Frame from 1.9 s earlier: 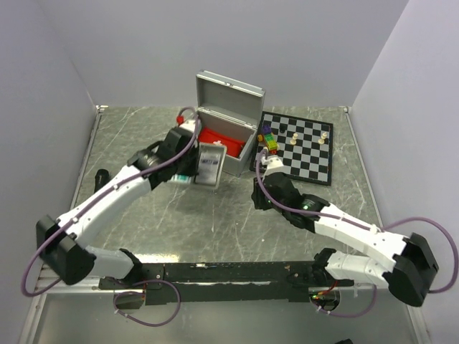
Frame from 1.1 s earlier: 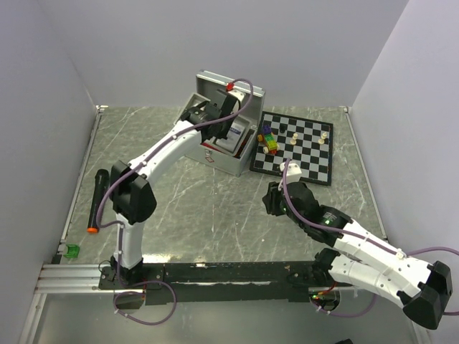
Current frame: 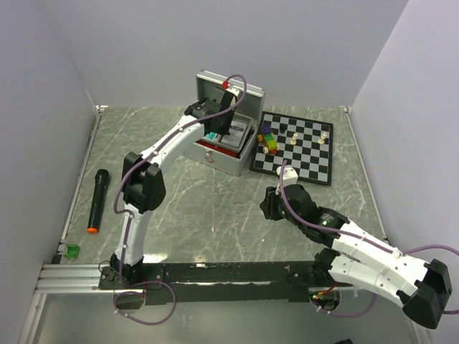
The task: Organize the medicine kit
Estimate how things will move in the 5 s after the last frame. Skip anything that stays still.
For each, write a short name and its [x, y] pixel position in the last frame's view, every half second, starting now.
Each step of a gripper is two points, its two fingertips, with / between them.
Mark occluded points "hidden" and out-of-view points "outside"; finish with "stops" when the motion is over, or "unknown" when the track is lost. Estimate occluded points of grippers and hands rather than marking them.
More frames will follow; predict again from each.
grey divided tray of medical supplies: [222, 128] [223, 133] [223, 135] [223, 137] [223, 138] [223, 138] [223, 139] [219, 144] [208, 158] stops
silver metal medicine case: [226, 125] [226, 125] [226, 125] [226, 125] [226, 125] [226, 125] [225, 125] [221, 129] [208, 143] [206, 145] [206, 146]
robot's left gripper: [224, 131]/[224, 131] [226, 134]/[226, 134] [225, 138]/[225, 138] [224, 138]/[224, 138] [217, 133]/[228, 136] [198, 140]/[213, 142] [199, 135]/[210, 136] [198, 148]/[204, 148] [184, 170]/[194, 171] [157, 173]/[172, 168] [163, 198]/[174, 191]
robot's right gripper: [261, 205]/[268, 203] [260, 205]/[267, 204] [259, 205]/[266, 203] [259, 205]/[266, 203] [259, 205]/[266, 203] [259, 203]/[266, 202] [261, 198]/[268, 197] [262, 177]/[271, 175] [266, 153]/[275, 153] [257, 97]/[268, 100] [232, 95]/[243, 96]

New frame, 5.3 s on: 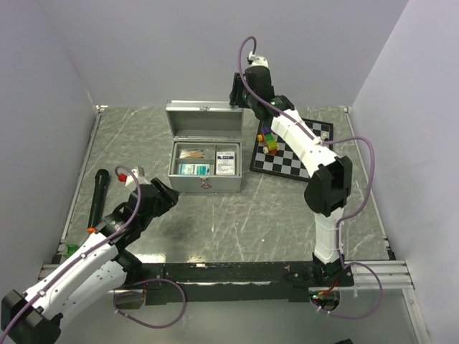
silver metal medicine case: [206, 147] [205, 153] [205, 158] [204, 162] [204, 163] [204, 163] [204, 163] [204, 163] [204, 163] stops
robot's left gripper: [166, 199]/[177, 192] [169, 199]/[180, 192] [169, 198]/[179, 191] [167, 197]/[178, 190] [163, 170]/[178, 160] [187, 185]/[199, 183] [196, 187]/[207, 185] [200, 184]/[211, 181] [200, 182]/[212, 180] [196, 186]/[209, 184] [199, 188]/[210, 186]
robot's right gripper: [230, 97]/[241, 98] [224, 110]/[236, 110] [226, 117]/[239, 117] [229, 128]/[248, 129] [232, 159]/[247, 158] [224, 136]/[240, 136] [221, 123]/[237, 124] [221, 132]/[236, 134] [221, 133]/[236, 137] [221, 137]/[236, 140] [220, 139]/[235, 143]

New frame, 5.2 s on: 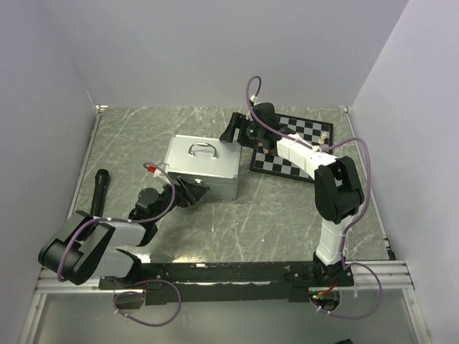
robot's left gripper: [199, 189]/[209, 188] [198, 188]/[207, 188] [199, 190]/[208, 189] [199, 192]/[208, 192] [199, 189]/[207, 189] [198, 186]/[207, 185] [197, 185]/[207, 184] [195, 183]/[204, 182] [195, 179]/[205, 178] [178, 169]/[191, 168] [134, 172]/[151, 154]
robot's right gripper: [220, 139]/[235, 143] [220, 140]/[235, 143] [220, 140]/[235, 144] [220, 140]/[234, 144] [220, 141]/[234, 145] [220, 141]/[234, 145] [220, 142]/[235, 146] [220, 142]/[234, 146] [220, 143]/[234, 146] [223, 144]/[239, 148] [268, 160]/[288, 164]

